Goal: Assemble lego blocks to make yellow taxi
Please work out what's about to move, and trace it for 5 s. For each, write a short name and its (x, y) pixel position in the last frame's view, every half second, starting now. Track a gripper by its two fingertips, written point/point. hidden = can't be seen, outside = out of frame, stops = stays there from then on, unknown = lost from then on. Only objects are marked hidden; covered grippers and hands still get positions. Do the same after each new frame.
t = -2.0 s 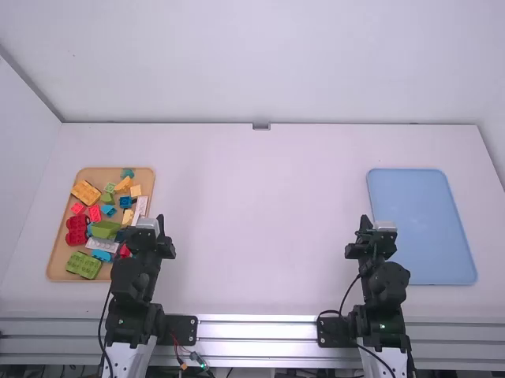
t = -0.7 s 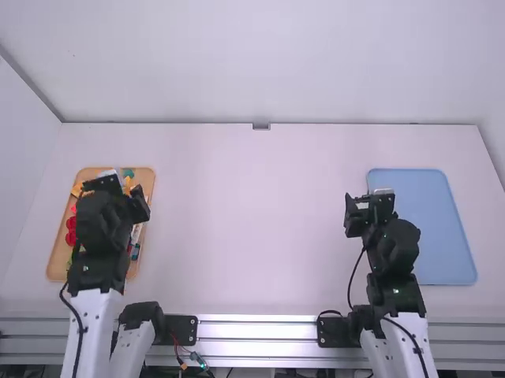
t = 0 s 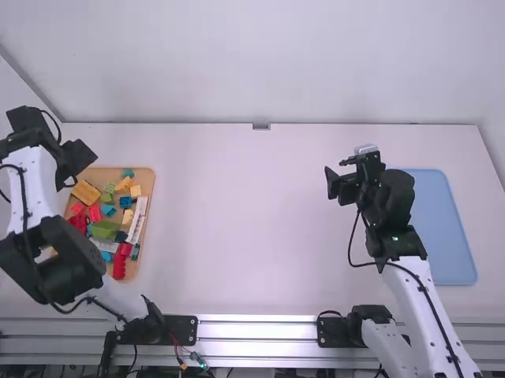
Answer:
yellow wheeled car base: (86, 192) (86, 192) (86, 192) (86, 192) (86, 192) (86, 192) (87, 192) (89, 193) (91, 186) (128, 171) (234, 187)
robot's left gripper: (61, 183)/(87, 161) (60, 201)/(84, 177) (69, 202)/(90, 182) (80, 204)/(99, 185) (78, 202)/(96, 185) (77, 197)/(95, 179) (81, 203)/(99, 185) (85, 203)/(99, 187) (88, 200)/(99, 187) (125, 163)/(142, 159) (226, 190)/(232, 204)

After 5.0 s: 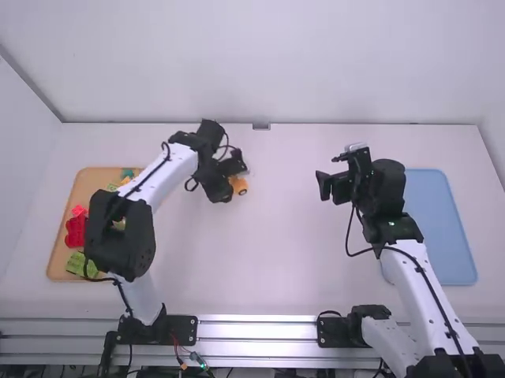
yellow wheeled car base: (233, 184) (252, 218) (255, 227) (254, 229) stops
robot's left gripper: (222, 187)/(229, 201) (248, 215)/(247, 231) (248, 222)/(248, 238) (244, 218)/(245, 247) (194, 168)/(216, 188) (118, 188)/(148, 178) (120, 186)/(143, 177) (124, 189)/(142, 182) (128, 193)/(143, 187) (131, 196)/(144, 190) (134, 195)/(141, 191)
robot's right gripper: (316, 173)/(350, 163) (316, 174)/(349, 165) (316, 175)/(349, 165) (316, 175)/(349, 166) (316, 175)/(349, 166) (307, 176)/(340, 164) stops

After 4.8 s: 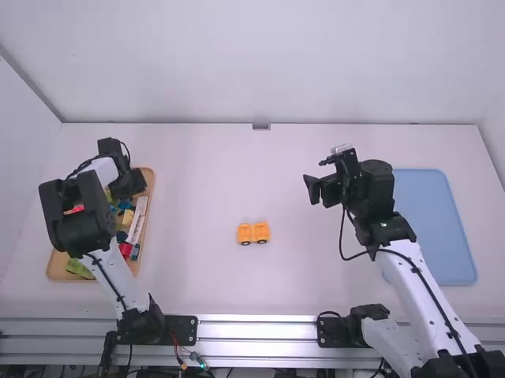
robot's left gripper: (133, 193)/(141, 189) (128, 201)/(135, 196) (165, 215)/(170, 208) (215, 229)/(217, 221) (218, 235)/(218, 227) (216, 244)/(218, 221) (212, 246)/(217, 217) (203, 175)/(236, 176) (215, 176)/(221, 206) (220, 203)/(212, 234) (225, 213)/(220, 243)
robot's right gripper: (304, 177)/(336, 164) (304, 177)/(336, 164) (304, 179)/(336, 167) (304, 181)/(336, 169) (304, 181)/(336, 169) (304, 181)/(336, 170) (304, 181)/(336, 170) (304, 181)/(336, 169) (304, 181)/(336, 169) (304, 181)/(335, 169) (292, 193)/(321, 175)

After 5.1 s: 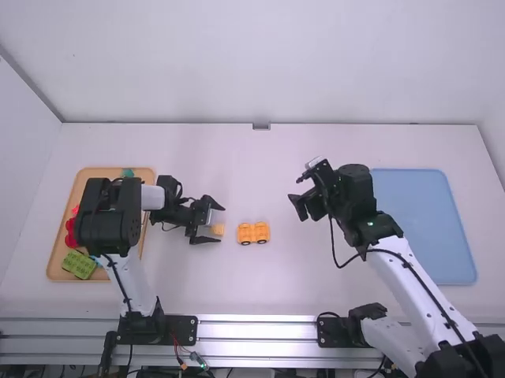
small yellow square brick: (217, 228) (217, 228) (217, 228) (224, 227) (231, 226) (238, 225) (244, 226) (246, 227) (247, 229) (249, 231) (252, 231)
robot's left gripper: (224, 210)/(220, 240) (220, 218)/(219, 239) (220, 223)/(219, 237) (220, 226)/(219, 235) (224, 222)/(224, 231) (244, 224)/(243, 232) (246, 221)/(247, 230) (246, 224)/(247, 234) (249, 227)/(249, 236) (252, 228)/(251, 237) (256, 230)/(255, 240)
robot's right gripper: (288, 196)/(316, 177) (274, 211)/(293, 184) (276, 211)/(292, 181) (274, 220)/(287, 189) (268, 243)/(270, 210) (259, 248)/(258, 217) (252, 247)/(252, 217) (254, 242)/(255, 225) (260, 241)/(262, 224) stops

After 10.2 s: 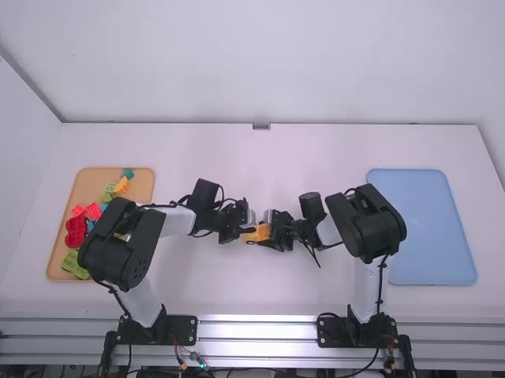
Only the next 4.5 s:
robot's left gripper: (254, 230)/(254, 230) (238, 178)/(248, 211) (181, 168)/(214, 182) (124, 196)/(160, 187) (113, 212)/(139, 203) (115, 213)/(130, 208) (117, 220)/(131, 216) (118, 229)/(130, 225) (115, 228)/(134, 220) (118, 222)/(133, 214)
robot's right gripper: (258, 242)/(260, 225) (259, 243)/(261, 223) (268, 250)/(275, 222) (283, 235)/(295, 206) (281, 230)/(292, 201) stops

